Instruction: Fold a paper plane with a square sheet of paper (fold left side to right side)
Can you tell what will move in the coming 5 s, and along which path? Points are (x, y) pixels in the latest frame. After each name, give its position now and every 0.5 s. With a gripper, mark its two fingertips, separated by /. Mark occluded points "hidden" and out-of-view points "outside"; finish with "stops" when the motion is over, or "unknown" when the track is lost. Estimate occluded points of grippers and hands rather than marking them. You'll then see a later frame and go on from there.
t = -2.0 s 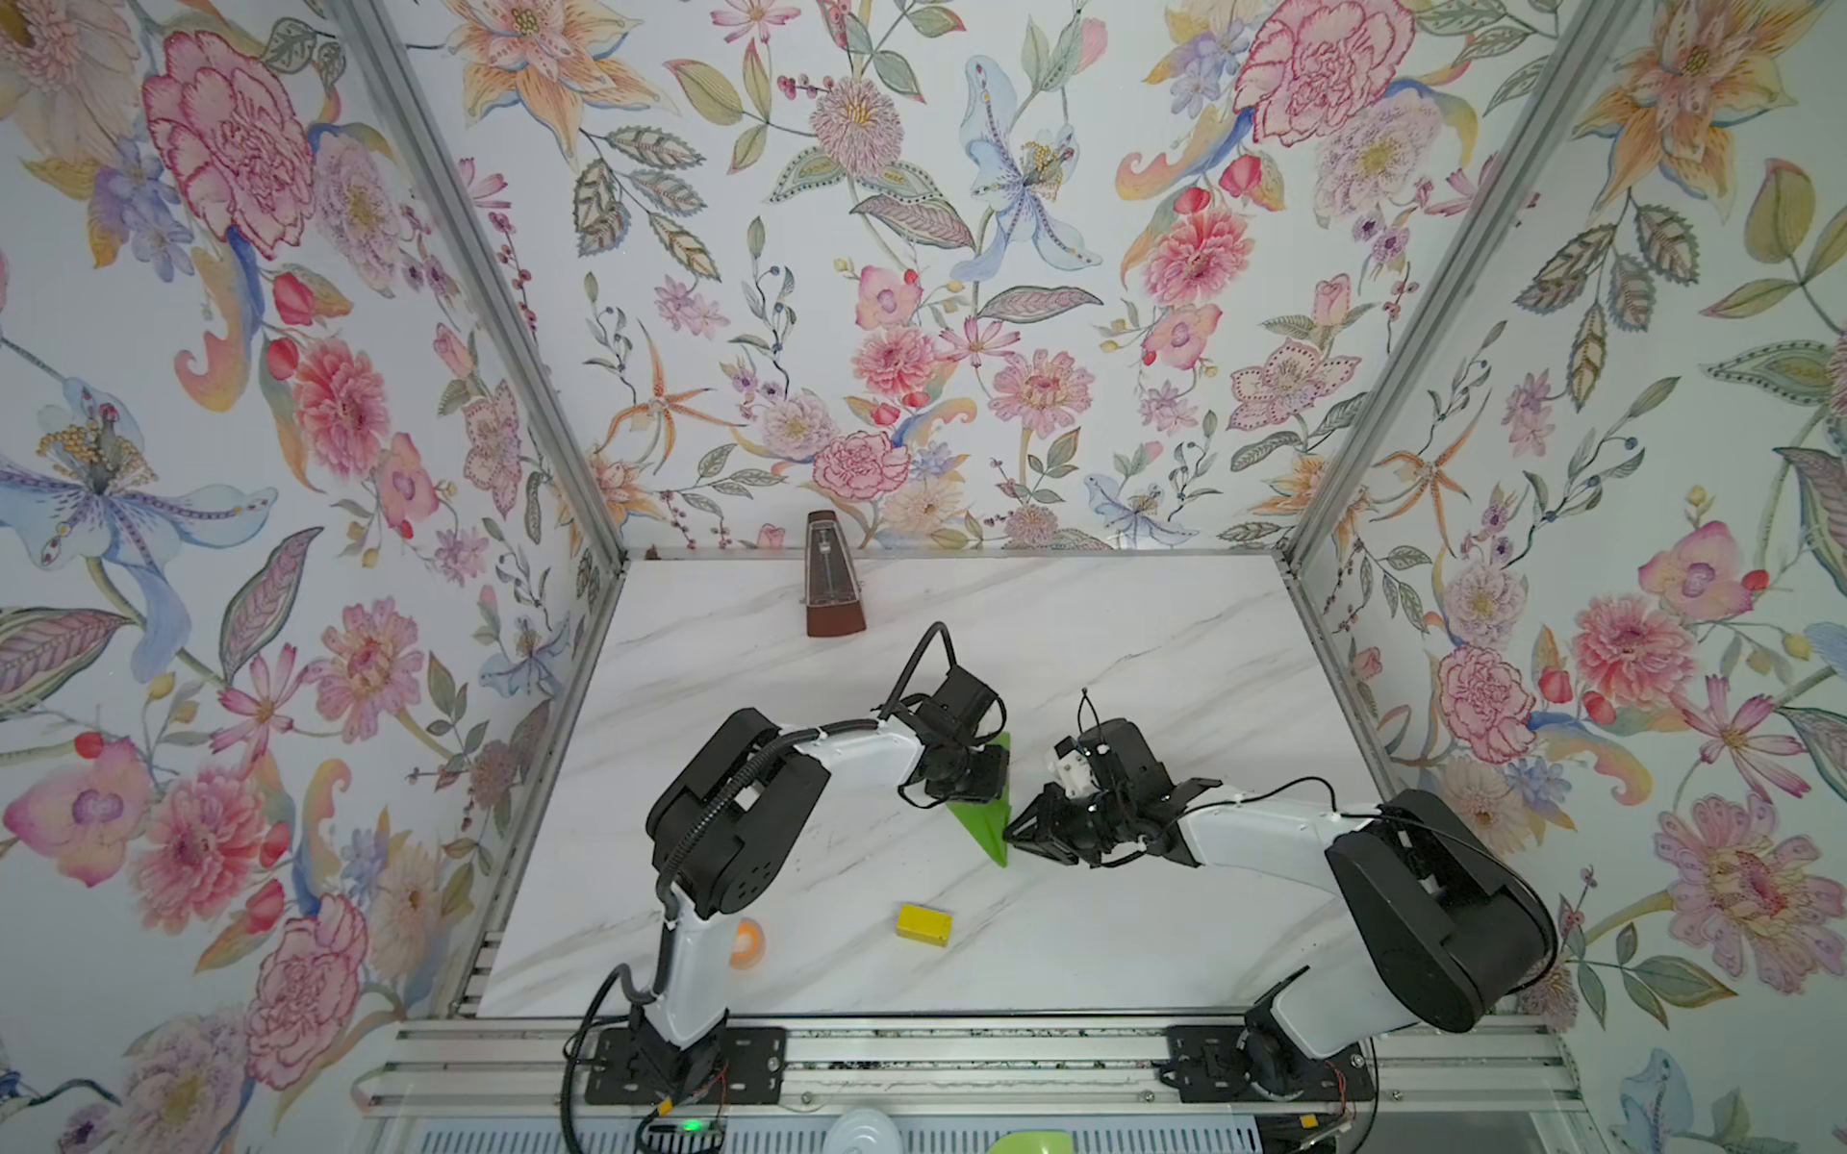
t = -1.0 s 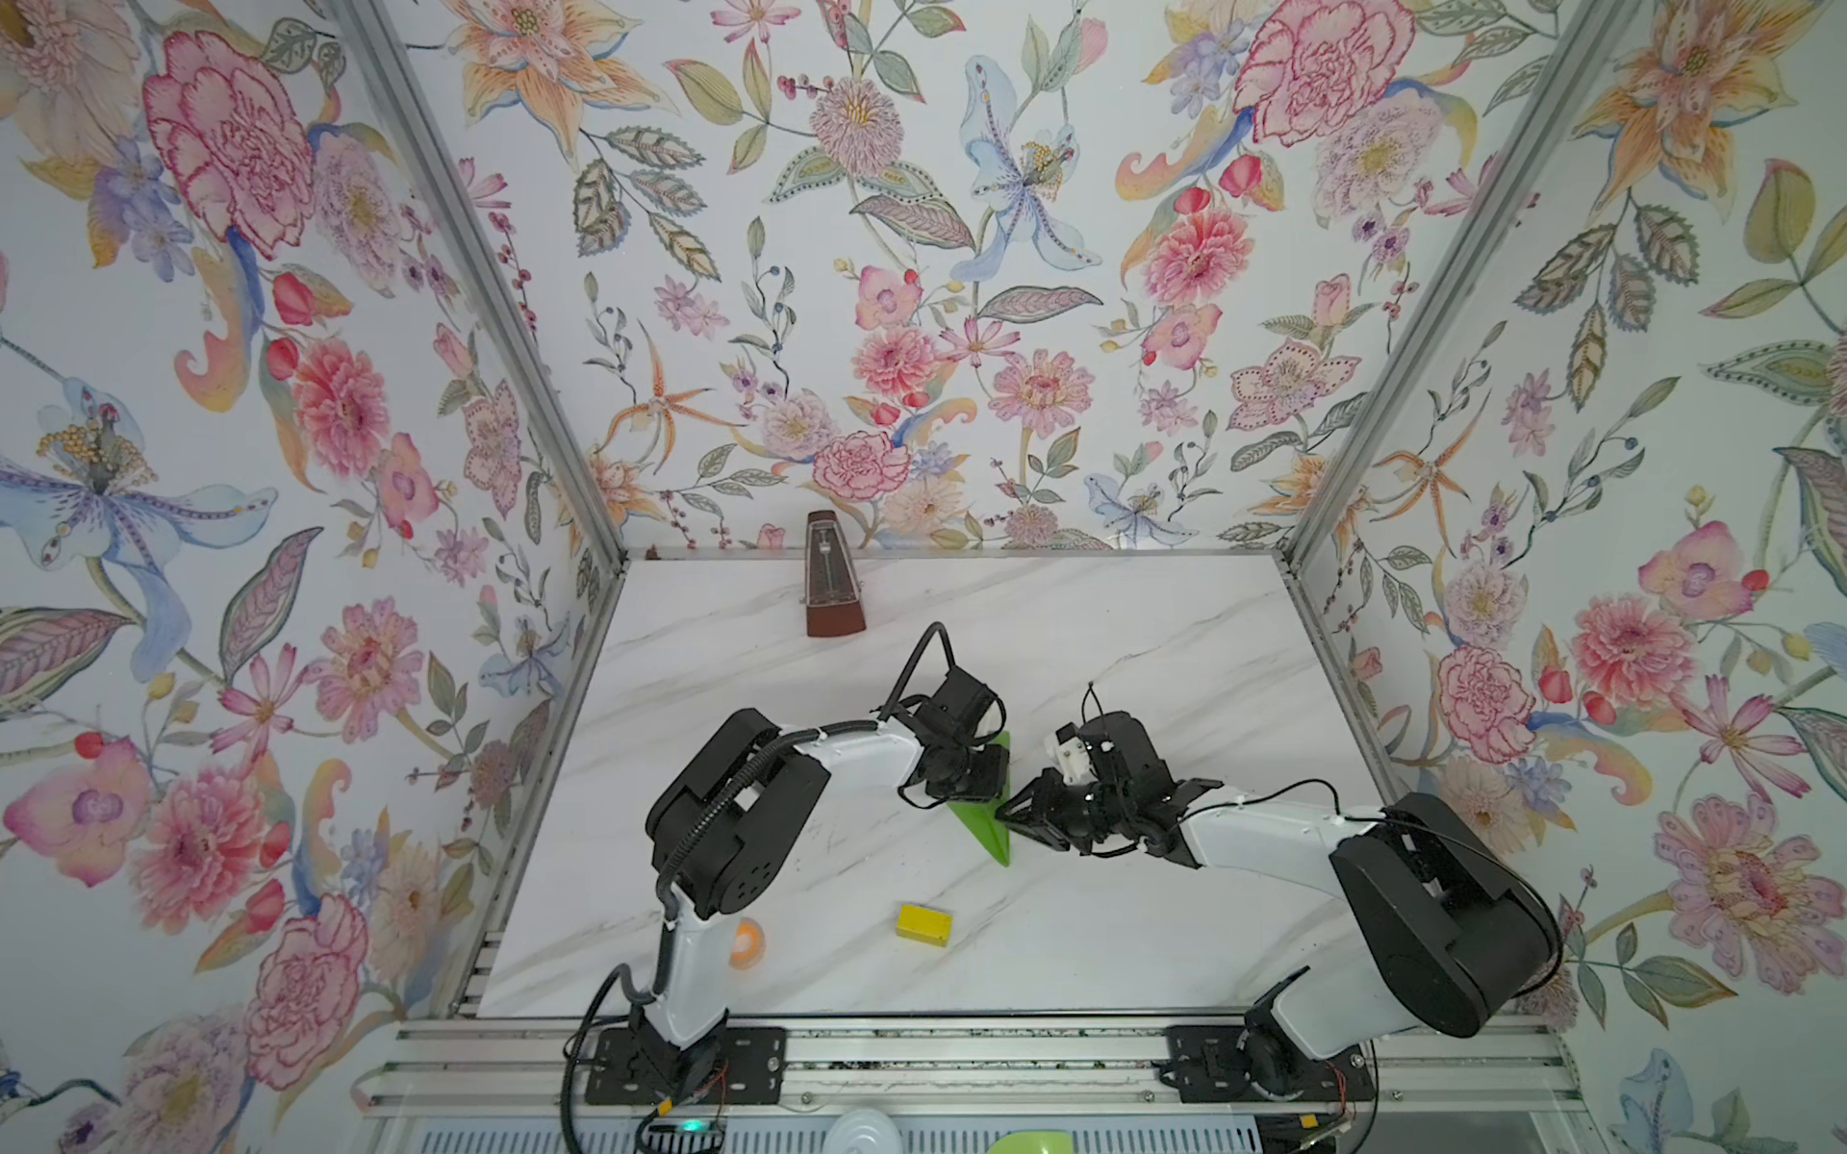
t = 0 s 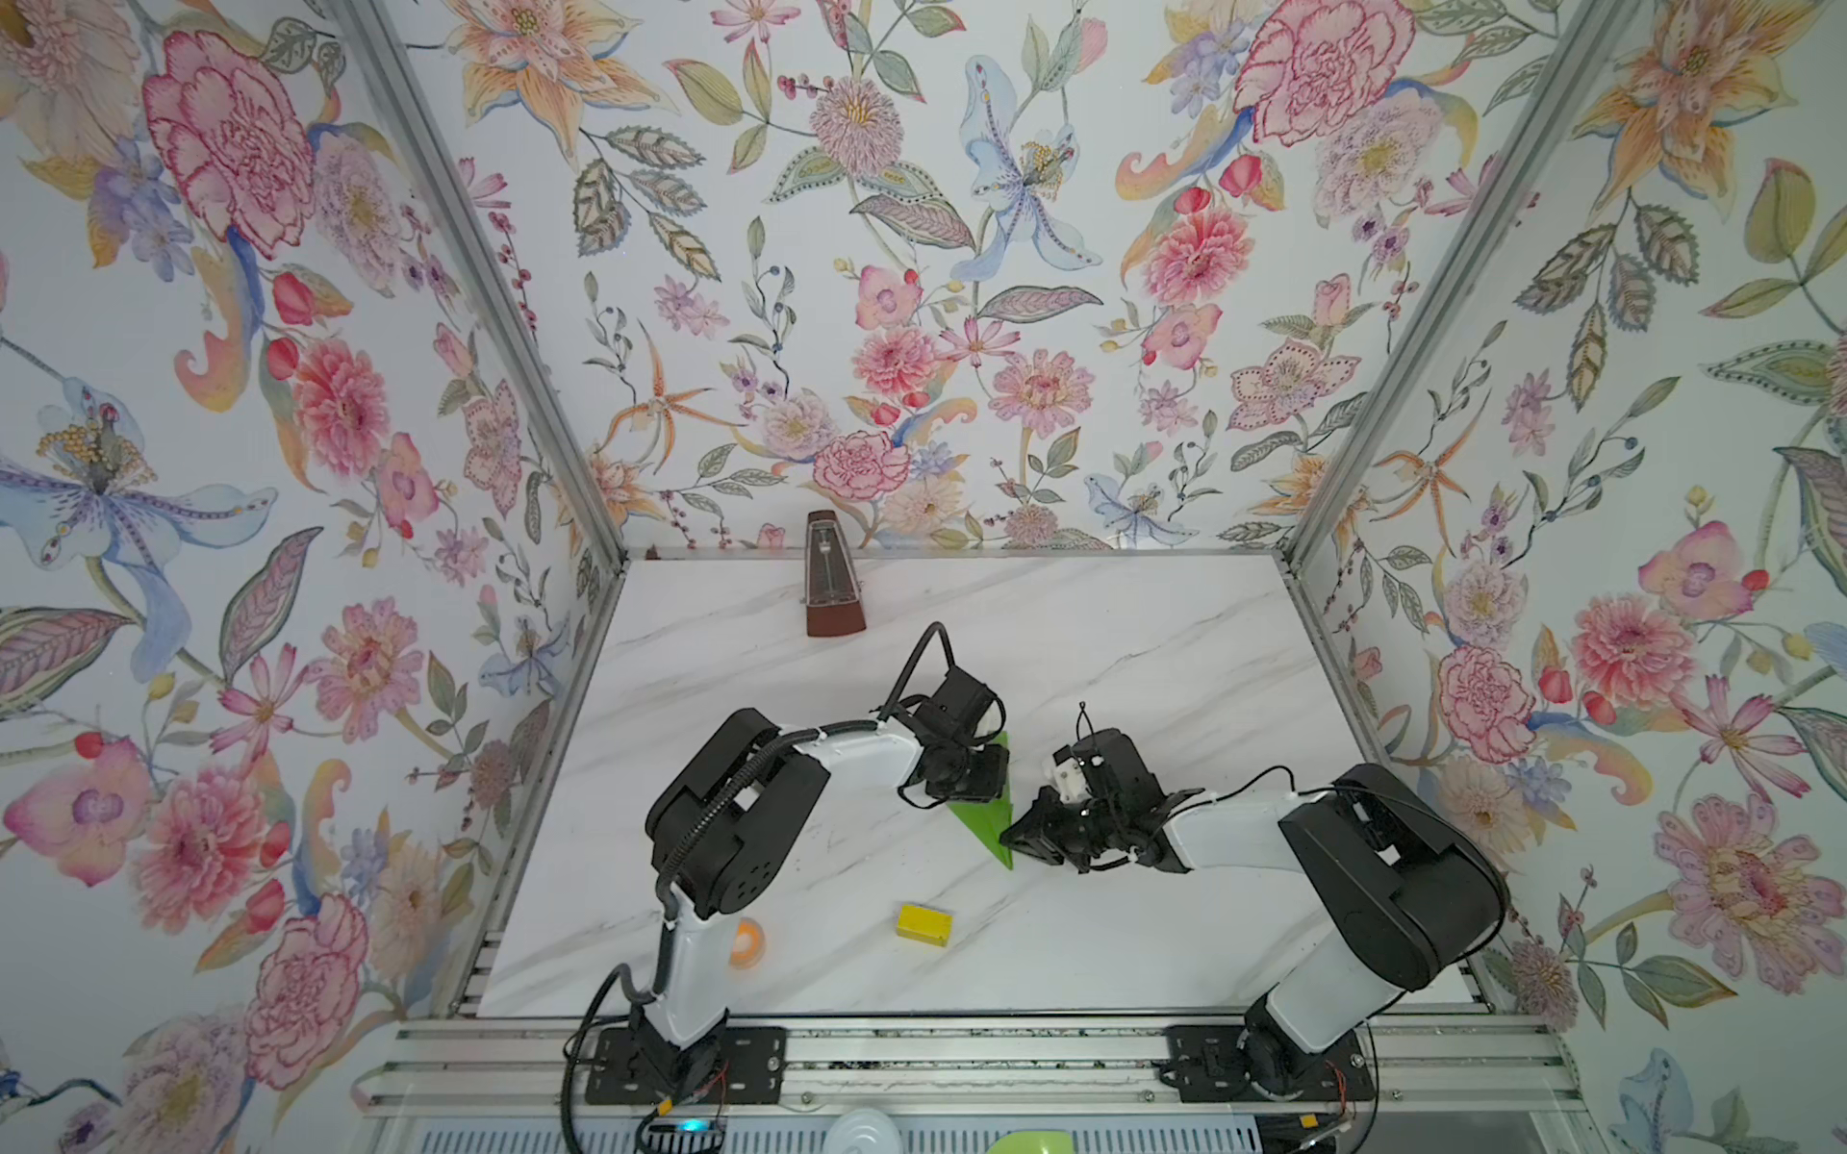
robot's left gripper: (998, 789)/(998, 789) (996, 789)/(996, 789) (996, 789)/(996, 789) (996, 789)/(996, 789) (989, 788)/(990, 788) (963, 747)/(979, 748) (987, 817)/(989, 818) (994, 829)/(994, 829) (985, 822)/(985, 822) (959, 798)/(959, 798) (935, 780)/(935, 780)

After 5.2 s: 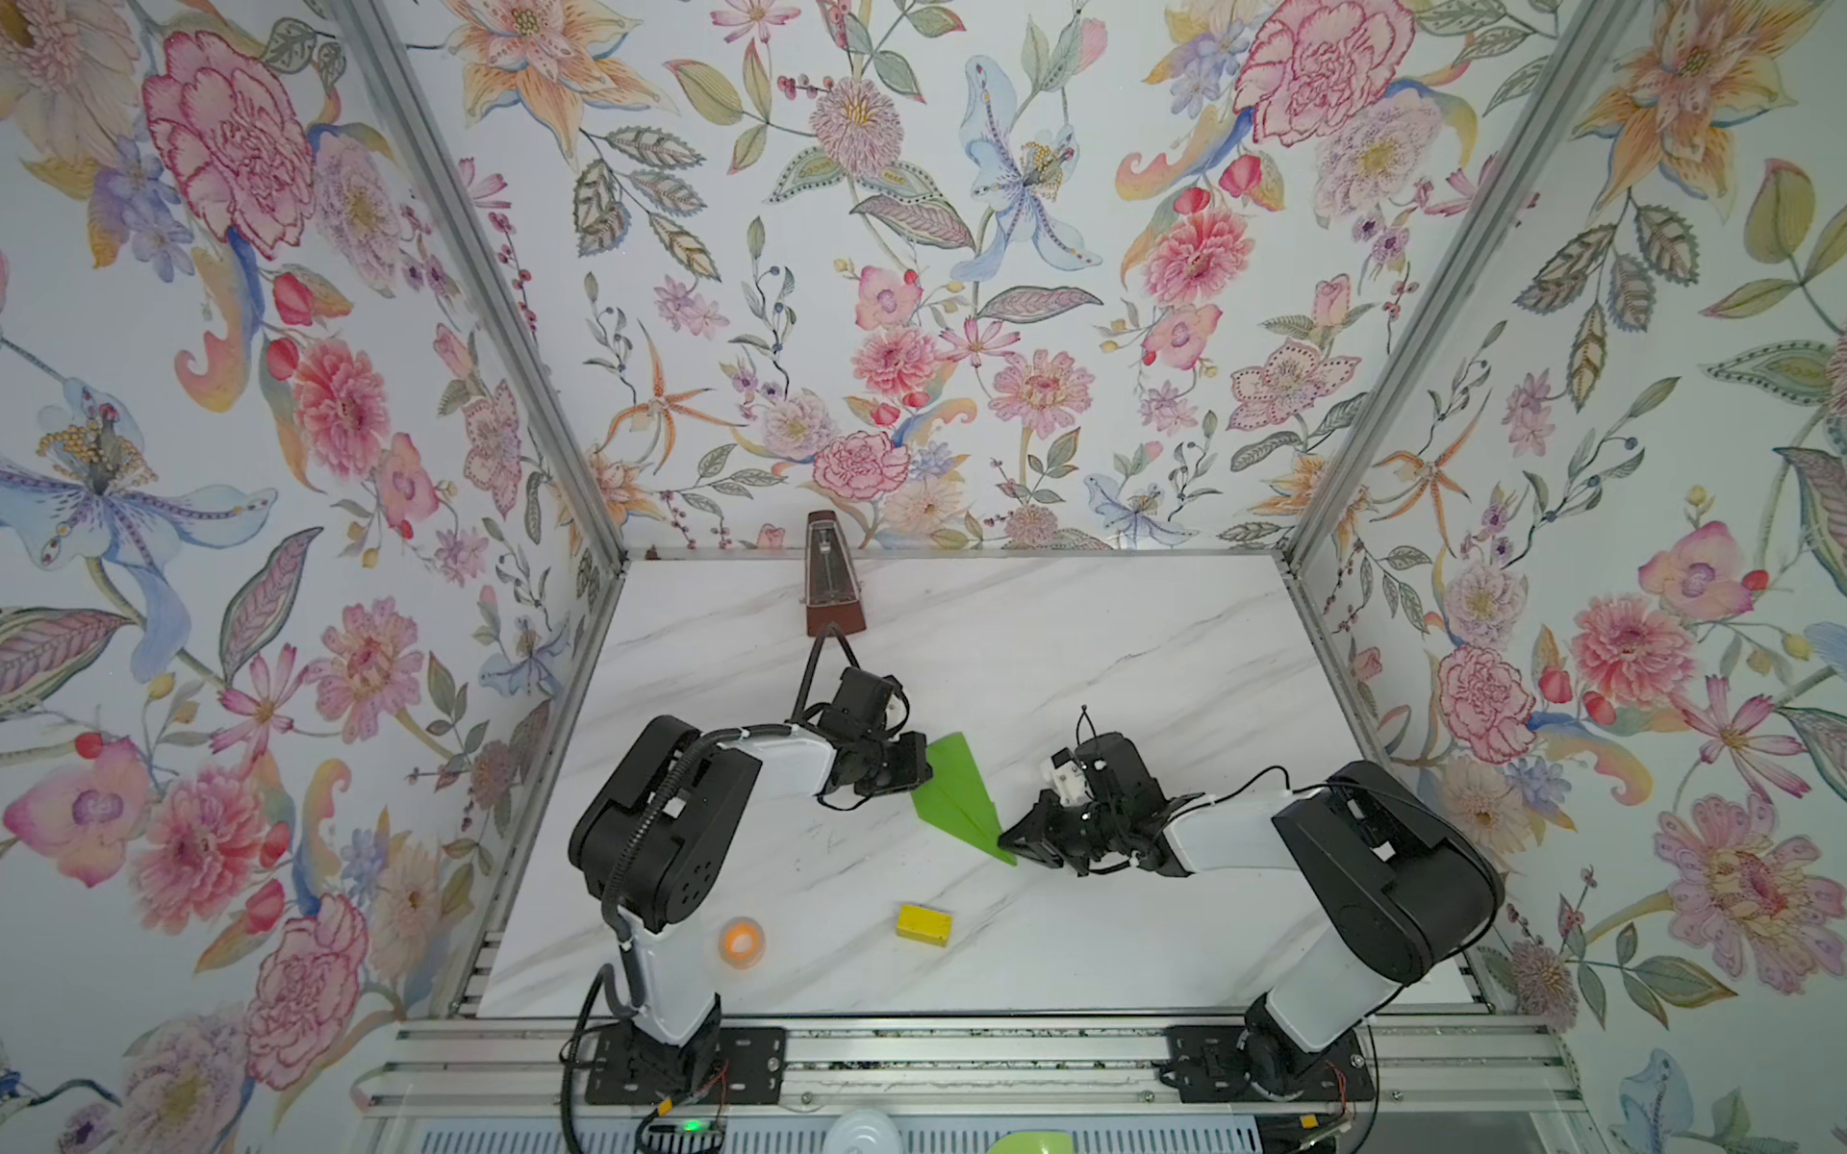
robot's left gripper: (927, 774)/(927, 774) (912, 754)/(912, 754) (896, 735)/(896, 735) (904, 763)/(911, 762) (942, 789)/(959, 788) (942, 796)/(954, 796) (946, 792)/(958, 792) (947, 790)/(958, 790) (935, 774)/(946, 774) (928, 769)/(940, 768) (928, 786)/(935, 786)
robot's right gripper: (1002, 843)/(1002, 843) (1003, 844)/(1003, 844) (1004, 846)/(1004, 846) (978, 832)/(985, 838) (986, 823)/(995, 830) (1009, 803)/(1020, 811) (989, 803)/(998, 813) (982, 807)/(985, 811) (1003, 801)/(1003, 801) (1035, 759)/(1036, 759) (1001, 816)/(1001, 816)

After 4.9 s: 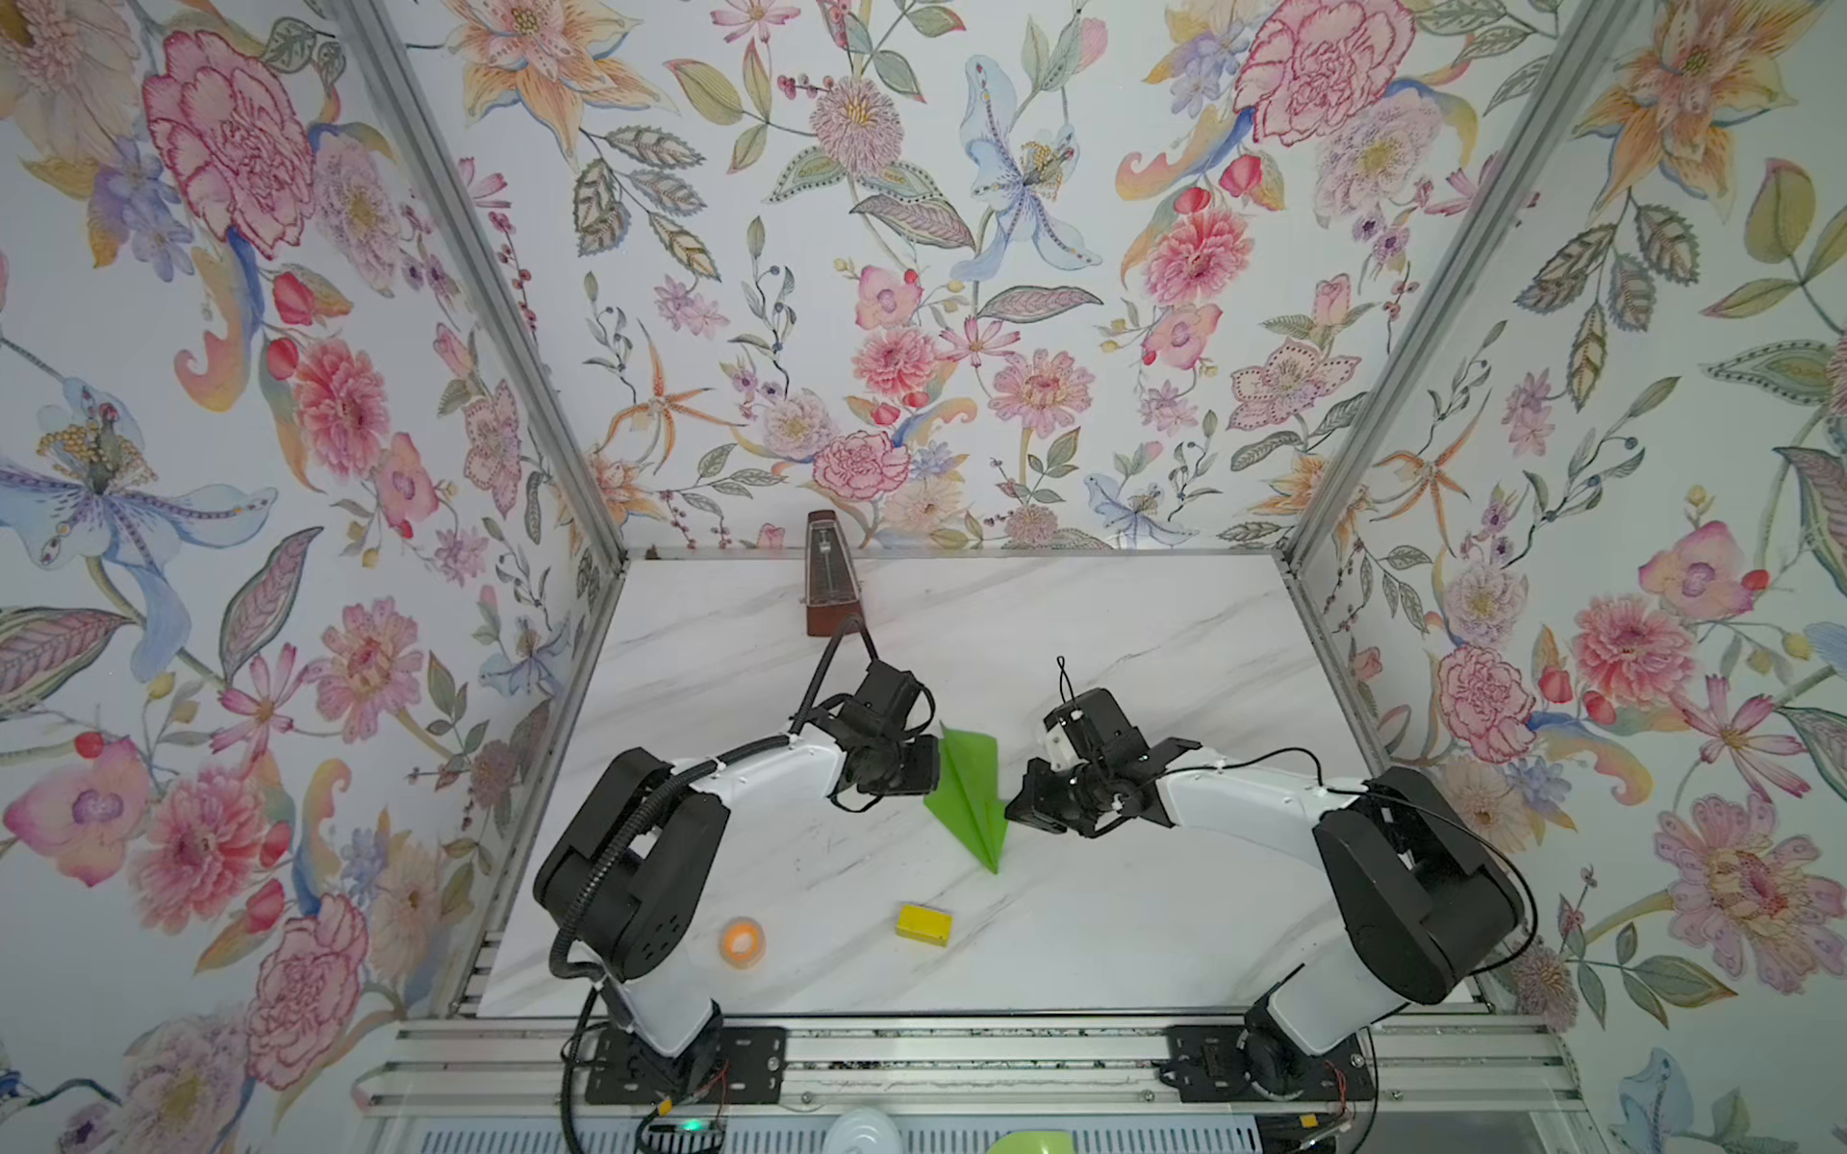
green paper: (967, 793) (962, 787) (961, 783) (985, 764) (1026, 736) (1022, 784) stops
robot's left gripper: (927, 777)/(937, 776) (935, 794)/(937, 794) (940, 791)/(940, 791) (931, 779)/(934, 779) (902, 725)/(910, 724) (929, 753)/(946, 752) (981, 807)/(982, 807) (995, 808)/(995, 808) (996, 805)/(996, 805) (978, 803)/(984, 802) (977, 769)/(1005, 770)
robot's right gripper: (1007, 813)/(1007, 813) (983, 811)/(994, 817) (969, 802)/(980, 811) (997, 792)/(997, 792) (1036, 760)/(1039, 760) (1009, 774)/(1032, 776) (1065, 819)/(1069, 821) (1034, 823)/(1036, 823) (1017, 823)/(1017, 824) (1012, 824)/(1013, 824) (1025, 826)/(1028, 827)

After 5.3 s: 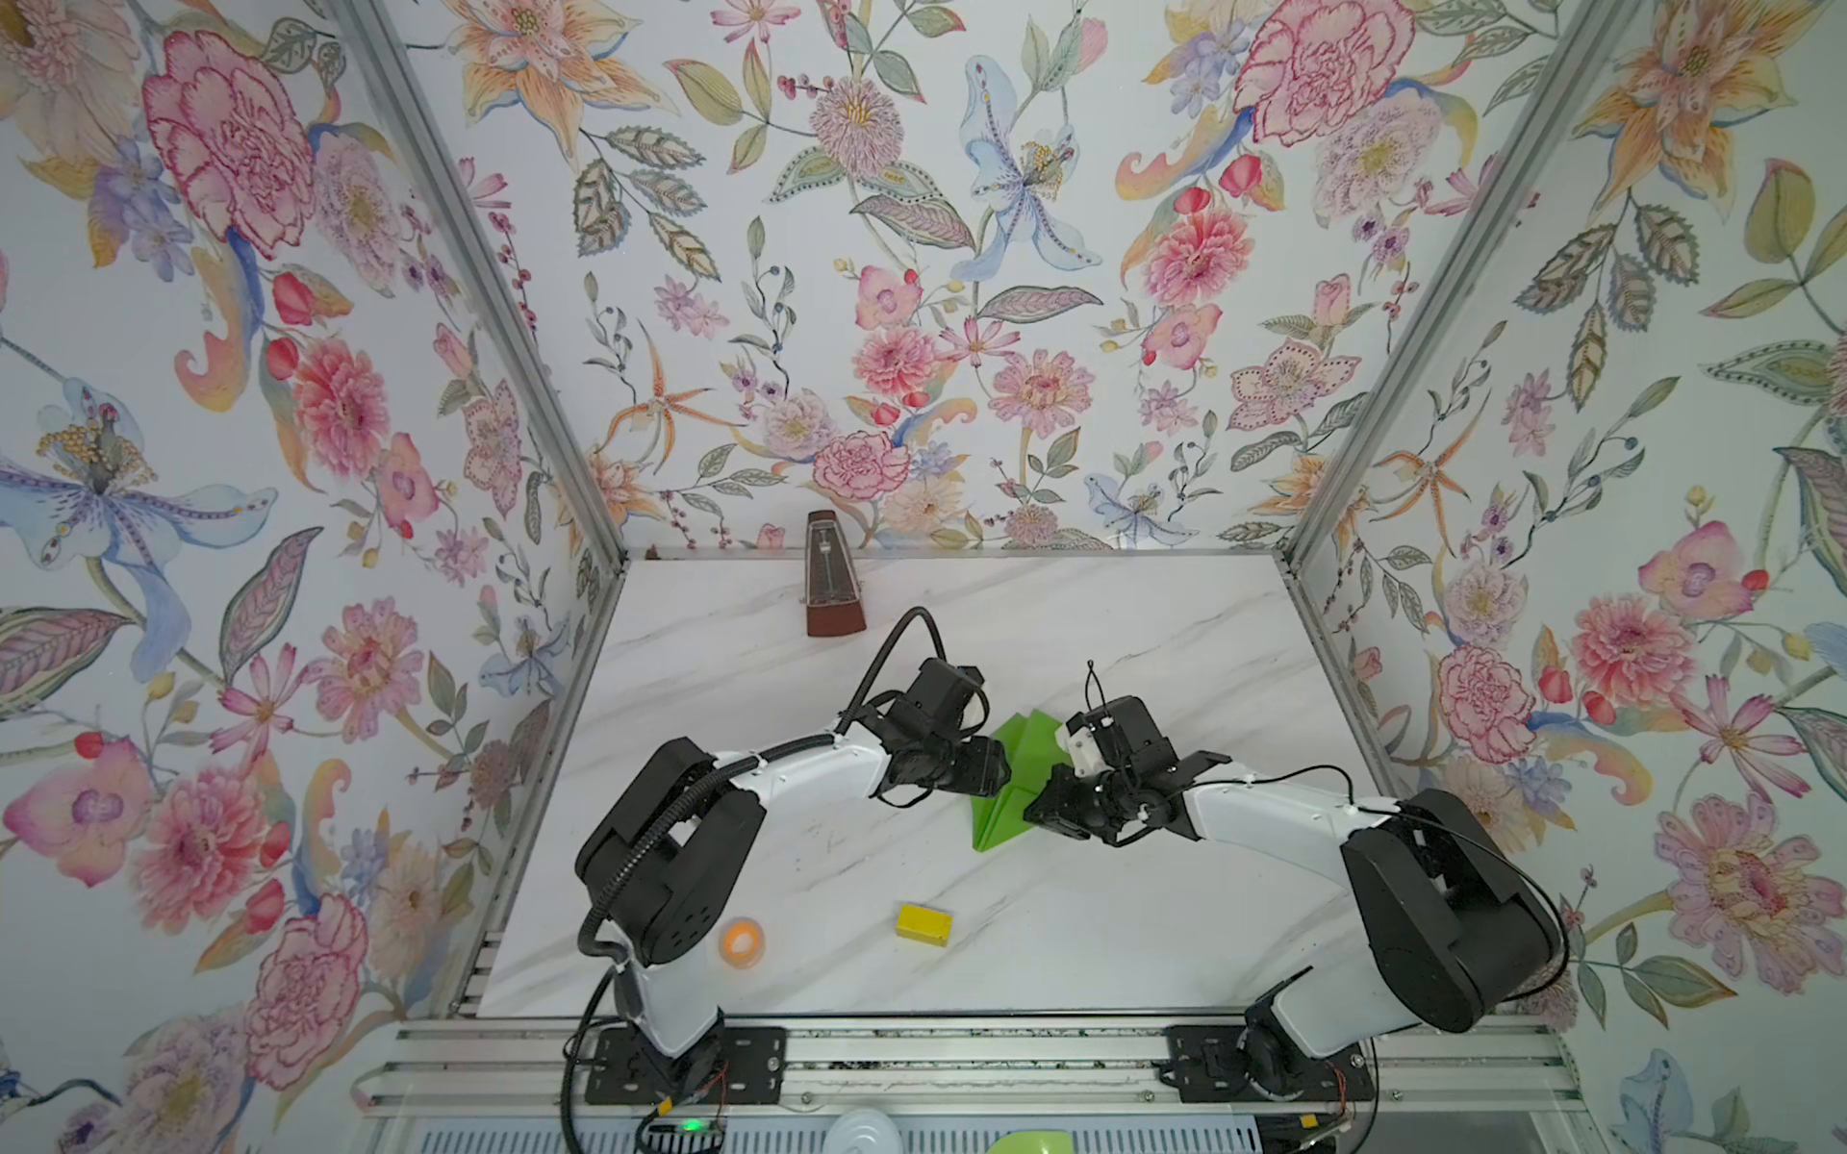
robot's left gripper: (973, 771)/(1009, 776) (973, 781)/(1011, 786) (998, 803)/(1026, 808) (1008, 807)/(1023, 810) (1011, 800)/(1011, 800) (1003, 800)/(1004, 800) (999, 801)/(1010, 799) (997, 803)/(1004, 801) (992, 803)/(994, 802) (988, 800)/(992, 799) (967, 785)/(977, 781)
robot's right gripper: (1025, 816)/(1028, 817) (1026, 811)/(1027, 812) (1024, 816)/(1024, 817) (1024, 811)/(1024, 811) (1031, 804)/(1031, 804) (1020, 812)/(1021, 812) (1002, 822)/(1003, 822) (995, 820)/(996, 820) (988, 819)/(988, 820) (977, 830)/(977, 830) (976, 829)/(976, 829)

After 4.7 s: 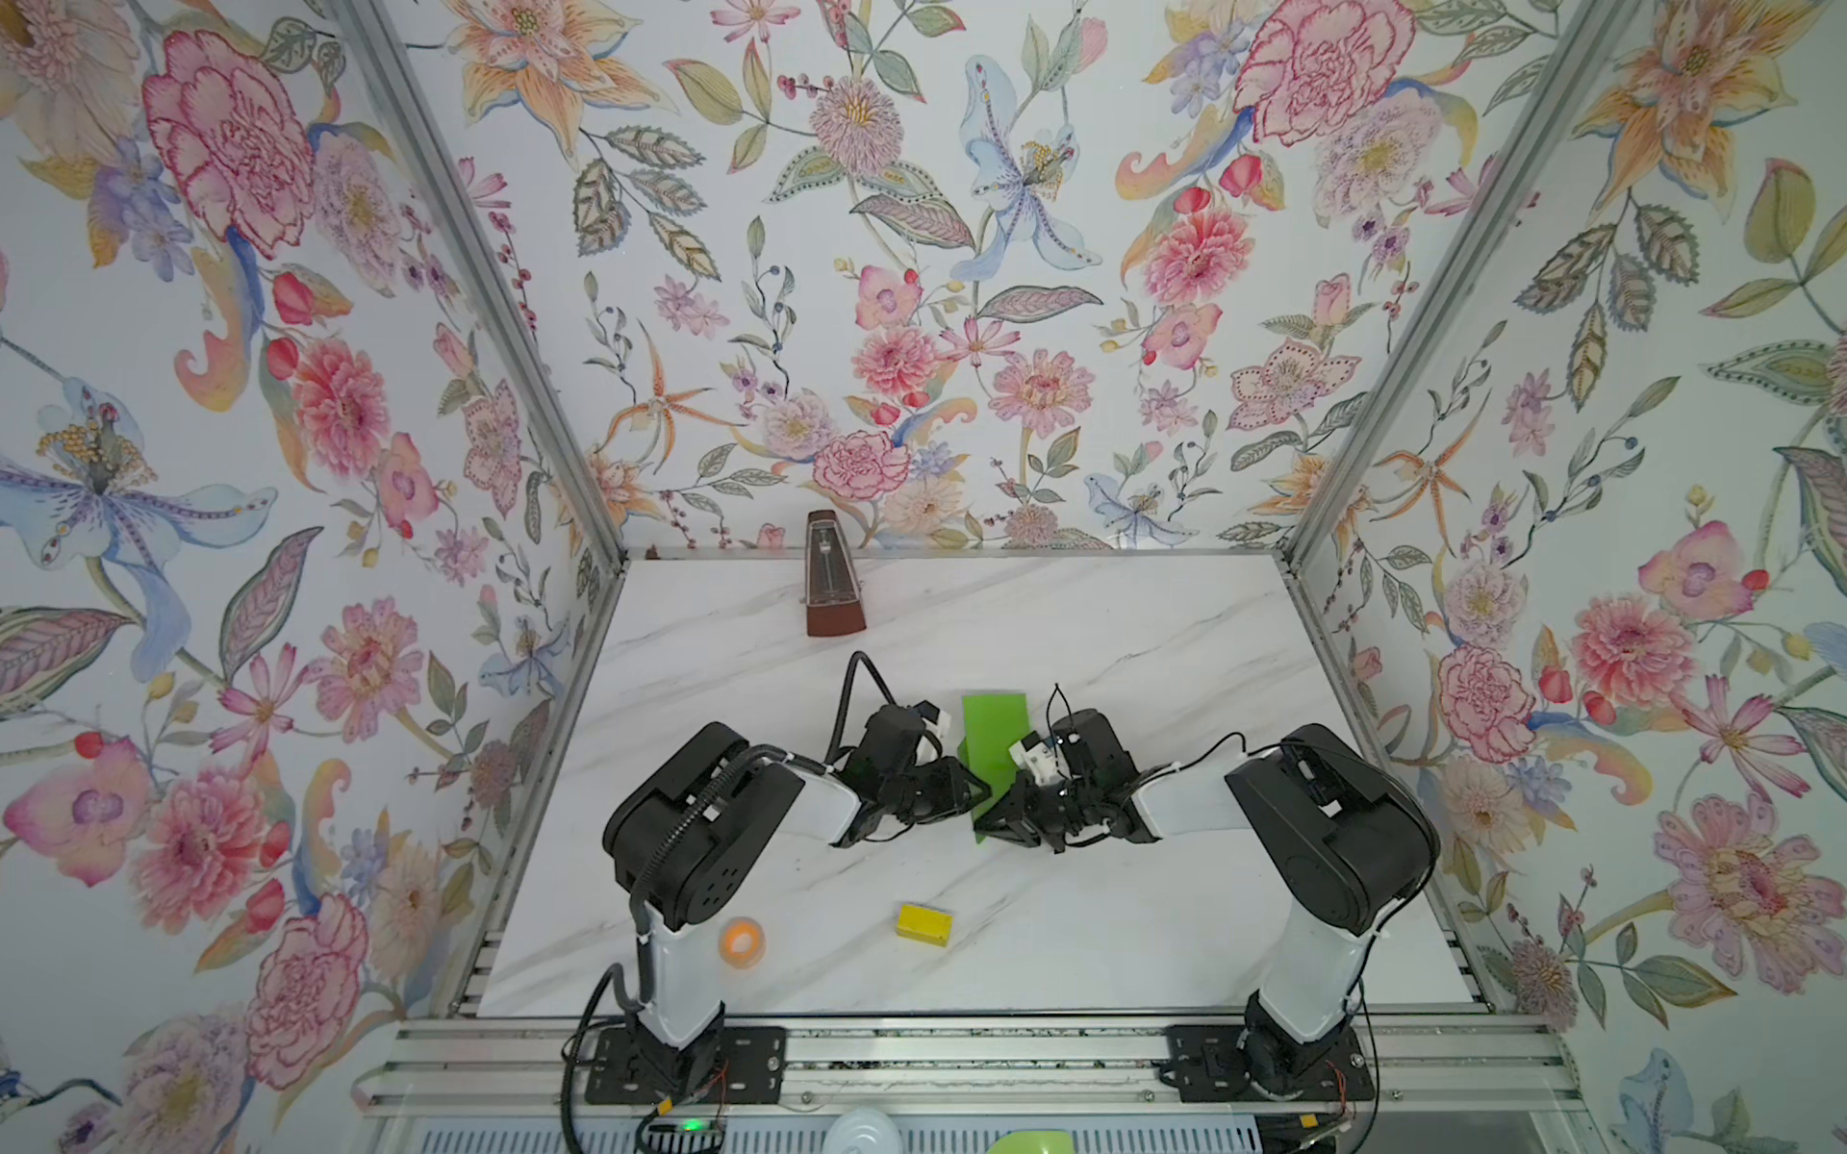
green paper: (996, 753) (993, 753) (988, 755) (1000, 769) (1012, 783) (1014, 786) (1009, 791) (1005, 793) stops
robot's right gripper: (976, 829)/(976, 829) (976, 829)/(976, 829) (986, 827)/(987, 828) (1026, 794)/(1034, 804) (1040, 800)/(1042, 802) (1031, 798)/(1031, 798) (1012, 797)/(1012, 797) (1003, 796)/(1003, 796) (998, 795)/(998, 795) stops

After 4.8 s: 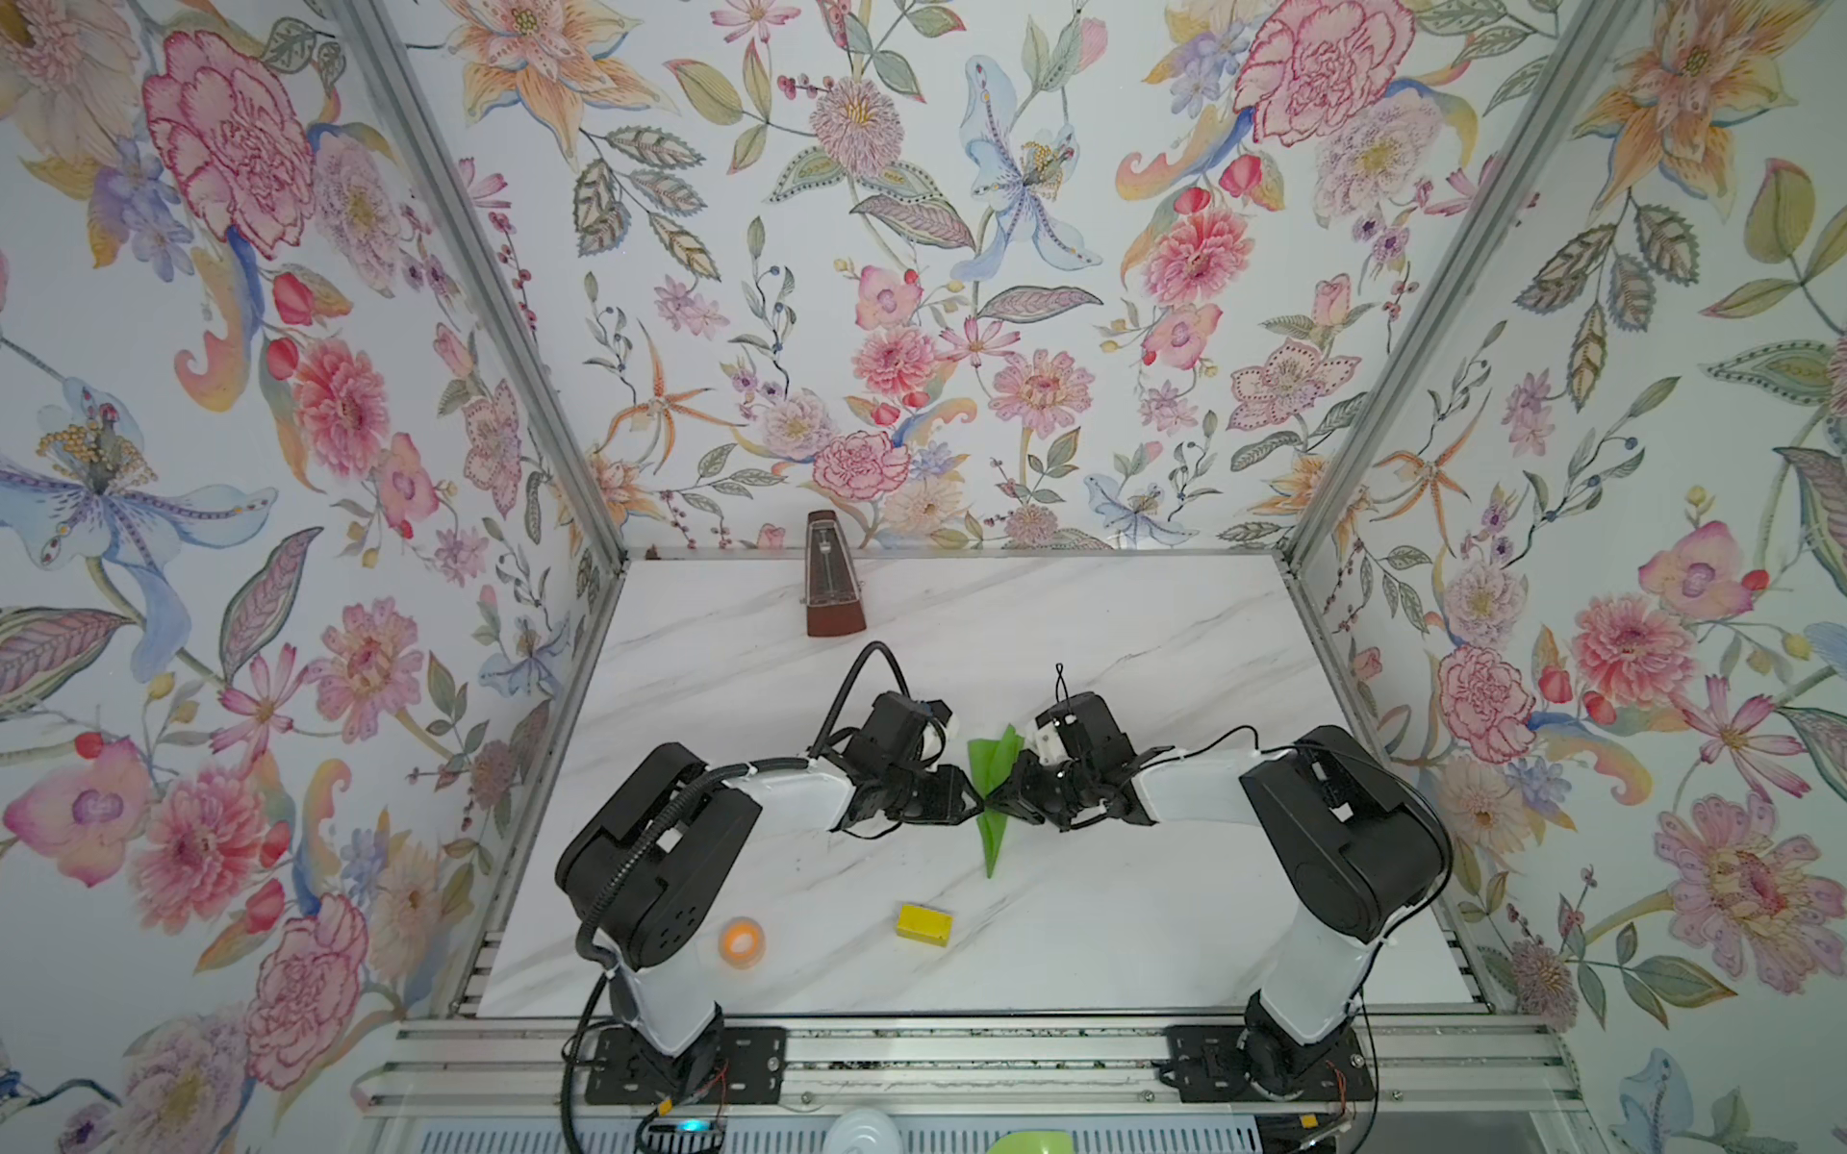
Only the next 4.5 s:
robot's left gripper: (966, 809)/(984, 808) (989, 827)/(1003, 825) (988, 838)/(998, 836) stops

